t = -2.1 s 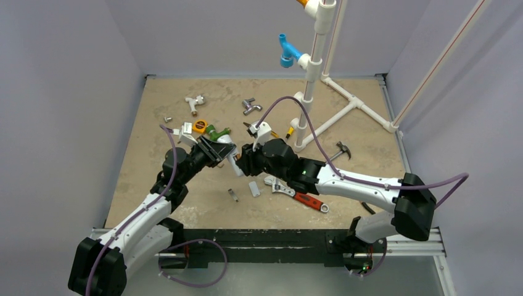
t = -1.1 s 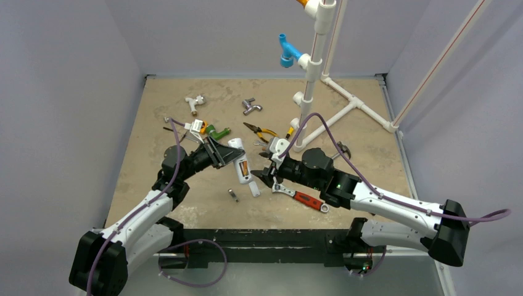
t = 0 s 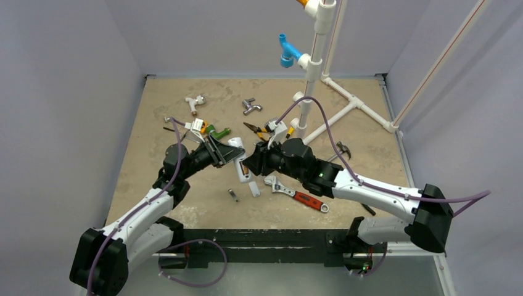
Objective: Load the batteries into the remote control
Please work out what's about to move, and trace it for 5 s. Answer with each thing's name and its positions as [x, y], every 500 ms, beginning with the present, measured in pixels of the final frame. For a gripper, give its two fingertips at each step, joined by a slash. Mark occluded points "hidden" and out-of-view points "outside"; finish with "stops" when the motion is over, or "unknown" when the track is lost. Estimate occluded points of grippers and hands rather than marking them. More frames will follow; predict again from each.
robot's right gripper: [243, 161]/[249, 158] [243, 162]/[247, 160] [242, 162]/[246, 160] [241, 164]/[244, 162] [244, 162]/[246, 161] [243, 162]/[249, 159] [243, 162]/[249, 159] [243, 163]/[248, 160] [241, 164]/[249, 159] [243, 156]/[254, 147] [258, 156]/[266, 141]

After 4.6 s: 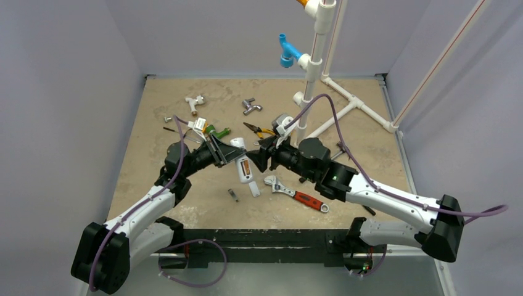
robot's right gripper: [247, 152]/[258, 141] [256, 163]/[261, 147] [250, 176]/[250, 162] [247, 174]/[247, 162] [245, 163]/[246, 150] [244, 159]/[246, 147] [238, 158]/[242, 147] [241, 154]/[250, 146] [242, 161]/[250, 155] [243, 161]/[250, 156] [239, 160]/[250, 150]

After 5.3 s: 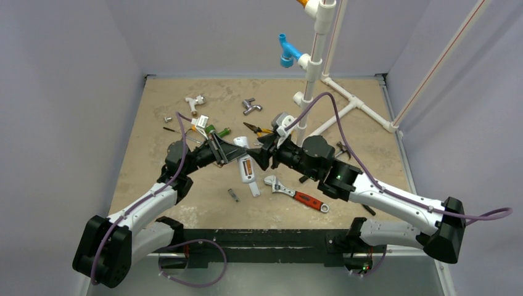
robot's right gripper: [247, 150]/[256, 139] [257, 162]/[260, 148] [250, 172]/[249, 159] [247, 167]/[247, 158] [246, 166]/[246, 158] [246, 164]/[246, 159] [246, 164]/[246, 160] [246, 165]/[246, 161] [247, 167]/[247, 164] [247, 170]/[247, 167] [252, 176]/[252, 167]

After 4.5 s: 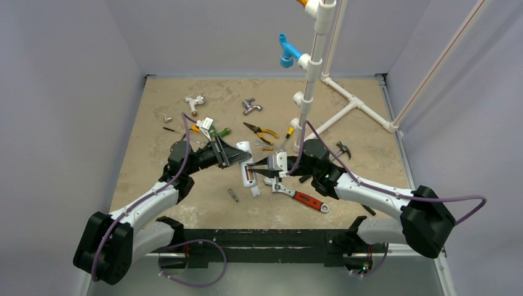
white remote control: [247, 164] [245, 161] [246, 157] [246, 155] [245, 155] [243, 155] [233, 155] [221, 154] stops
robot's left gripper: [249, 154]/[250, 153] [248, 150]/[249, 150] [248, 146]/[249, 146] [248, 144]/[249, 144] [248, 144]/[249, 144] [248, 144]/[249, 145] [234, 144]/[235, 143] [220, 143]/[223, 142] stops
robot's right gripper: [248, 171]/[248, 167] [252, 176]/[252, 167] [257, 168]/[262, 155] [248, 157]/[256, 150] [248, 159]/[252, 156] [249, 159]/[252, 156] [258, 154]/[266, 149] [255, 158]/[263, 151] [262, 153]/[269, 146] [264, 155]/[269, 150] [265, 157]/[269, 152]

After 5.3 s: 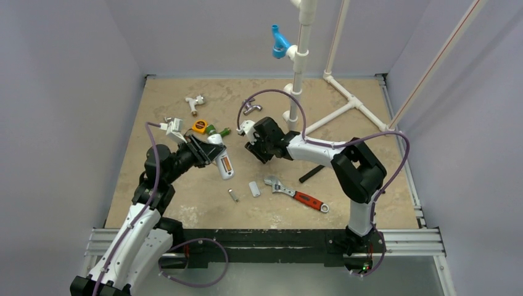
orange battery: hidden hidden hidden hidden hidden hidden hidden hidden hidden [266, 161] [271, 171]
robot's right gripper: [259, 157]/[263, 151] [259, 148]/[264, 140] [264, 153]/[268, 145] [264, 154]/[267, 149] [265, 156]/[269, 151] [264, 161]/[267, 158] [262, 164]/[267, 160] [262, 162]/[267, 158] [264, 158]/[267, 156] [269, 170]/[269, 170] [272, 166]/[273, 164]

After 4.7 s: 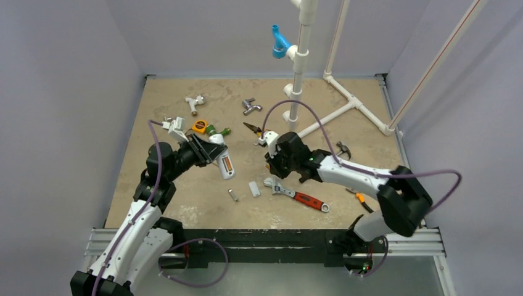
white remote control: [222, 156] [224, 153] [228, 151] [230, 153] [230, 156] [227, 156] [222, 159] [219, 161] [216, 162] [213, 161] [212, 161]
orange battery: [268, 166] [272, 173] [272, 187] [271, 189] [268, 181] [260, 173] hidden hidden hidden [252, 171] [252, 171]
robot's left gripper: [223, 146]/[225, 145] [224, 143]/[227, 142] [230, 139]/[232, 140] [233, 142]/[234, 145] [233, 145]/[233, 149] [229, 142]/[231, 144] [225, 148]/[227, 149] [223, 151]/[225, 152] [220, 150]/[222, 151] [214, 150]/[217, 151] [214, 149]/[217, 150]
robot's right gripper: [271, 171]/[272, 170] [273, 173]/[274, 171] [274, 188]/[274, 186] [273, 188]/[273, 186] [271, 184]/[271, 182] [264, 183]/[264, 182] [250, 174]/[249, 173] [254, 171]/[251, 168] [256, 175]/[247, 161] [238, 157]/[243, 147] [233, 151]/[248, 149]

